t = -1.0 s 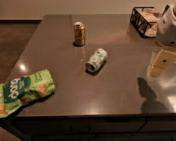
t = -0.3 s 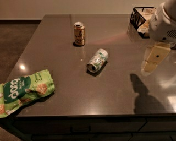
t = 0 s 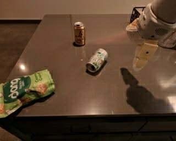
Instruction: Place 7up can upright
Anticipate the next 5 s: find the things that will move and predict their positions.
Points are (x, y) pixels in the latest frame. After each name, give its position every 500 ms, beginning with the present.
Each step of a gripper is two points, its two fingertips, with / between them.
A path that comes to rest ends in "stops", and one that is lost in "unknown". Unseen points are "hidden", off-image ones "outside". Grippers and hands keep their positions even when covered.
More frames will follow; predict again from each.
white and green 7up can: (97, 60) (97, 61) (97, 61) (97, 60) (97, 61) (97, 61) (97, 61) (97, 60) (99, 55) (97, 50) (96, 49)
robot gripper: (127, 29)/(136, 69) (111, 32)/(127, 69) (99, 37)/(121, 68) (88, 41)/(115, 67) (83, 46)/(113, 68) (81, 54)/(110, 71) (84, 60)/(103, 72) (86, 60)/(97, 70) (87, 52)/(96, 62) (87, 44)/(93, 54) (89, 40)/(92, 50)

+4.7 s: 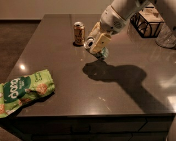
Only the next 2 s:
white and green 7up can: (96, 49) (97, 49) (98, 49) (100, 51) (101, 53)
robot gripper: (87, 41)/(92, 52) (90, 39)/(92, 49) (94, 39)/(94, 48) (97, 40)/(96, 48) (99, 41)/(98, 50)

